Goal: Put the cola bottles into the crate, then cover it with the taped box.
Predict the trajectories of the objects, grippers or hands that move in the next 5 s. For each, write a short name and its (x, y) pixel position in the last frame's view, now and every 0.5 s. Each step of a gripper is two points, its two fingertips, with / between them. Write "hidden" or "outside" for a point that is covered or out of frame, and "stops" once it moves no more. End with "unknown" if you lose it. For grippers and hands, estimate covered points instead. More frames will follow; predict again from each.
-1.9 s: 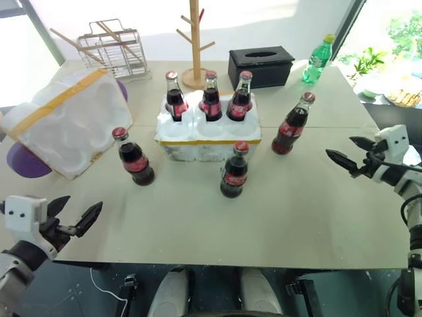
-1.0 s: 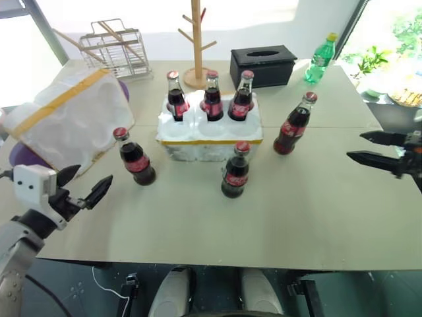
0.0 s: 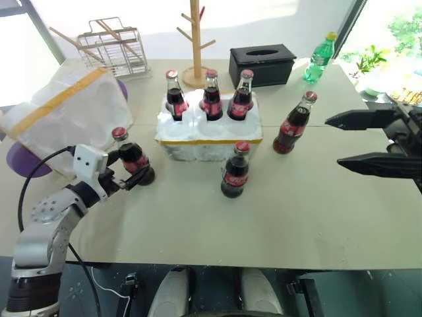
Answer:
glass cola bottle: (134, 159) (134, 159) (138, 148) (159, 101) (168, 103) (173, 118) stops
glass cola bottle: (235, 172) (235, 172) (235, 172) (235, 172) (235, 172) (235, 172) (235, 172) (235, 172) (235, 172) (232, 173) (231, 123)
left gripper: (127, 151)/(150, 164) (131, 149)/(152, 158) (140, 138)/(158, 153) (163, 94)/(179, 107) (171, 97)/(186, 111) (176, 113)/(193, 125) (153, 79)/(171, 97) (167, 120)/(181, 144) (179, 153)/(190, 182) (187, 159)/(194, 192) (176, 147)/(187, 178)
right gripper: (324, 122)/(336, 161) (322, 123)/(334, 162) (317, 124)/(326, 162) (314, 122)/(315, 156) (313, 121)/(309, 151) (305, 124)/(301, 153) (305, 136)/(298, 161) (276, 153)/(267, 177) (249, 165)/(238, 190) (234, 166)/(223, 186) (229, 123)/(217, 142)

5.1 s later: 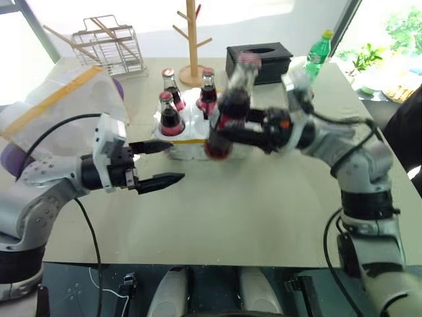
glass cola bottle: (231, 110) (201, 92) (207, 94) (205, 109) (209, 120) stops
glass cola bottle: hidden (292, 126) (291, 125) (286, 122) (291, 124) (291, 124) (291, 124) (291, 122) (294, 57) (247, 103) (242, 118)
left gripper: (173, 144)/(185, 174) (172, 141)/(187, 169) (169, 137)/(185, 165) (170, 125)/(187, 153) (181, 120)/(198, 148) (193, 126)/(209, 155) (205, 125)/(220, 155) (206, 127)/(221, 158) (188, 123)/(205, 151) (183, 118)/(202, 145) (183, 119)/(201, 146)
right gripper: (229, 112)/(216, 131) (202, 89)/(188, 105) (207, 91)/(195, 106) (207, 106)/(195, 120) (219, 110)/(204, 128) (278, 114)/(258, 128) (298, 120)/(280, 129) (293, 116)/(277, 124) (292, 56)/(274, 65) (246, 104)/(231, 116) (243, 109)/(226, 125)

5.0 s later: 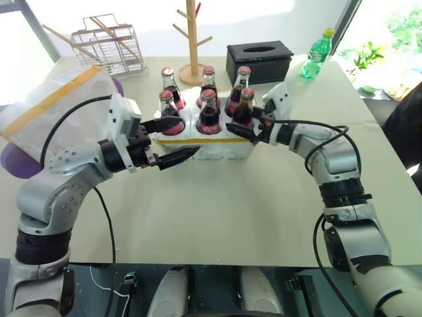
white foam box with yellow tape and purple handles: (63, 122) (55, 125) (55, 125) (55, 125) (55, 125) (55, 125) (74, 71) (165, 7) (206, 68) (207, 89) (207, 94)
left gripper: (183, 119)/(201, 146) (128, 109)/(148, 137) outside outside outside (17, 160)/(25, 167) (38, 114)/(44, 122) (86, 10)/(90, 20) (128, 63)/(131, 72) (142, 85)/(146, 100) (138, 97)/(148, 123)
right gripper: (243, 109)/(226, 125) (285, 91)/(270, 110) (280, 83)/(279, 115) (277, 73)/(289, 117) (279, 73)/(288, 115) (284, 75)/(289, 114) (294, 101)/(290, 131) (301, 108)/(293, 133) (302, 109)/(296, 135) (304, 108)/(298, 132) (305, 110)/(298, 132)

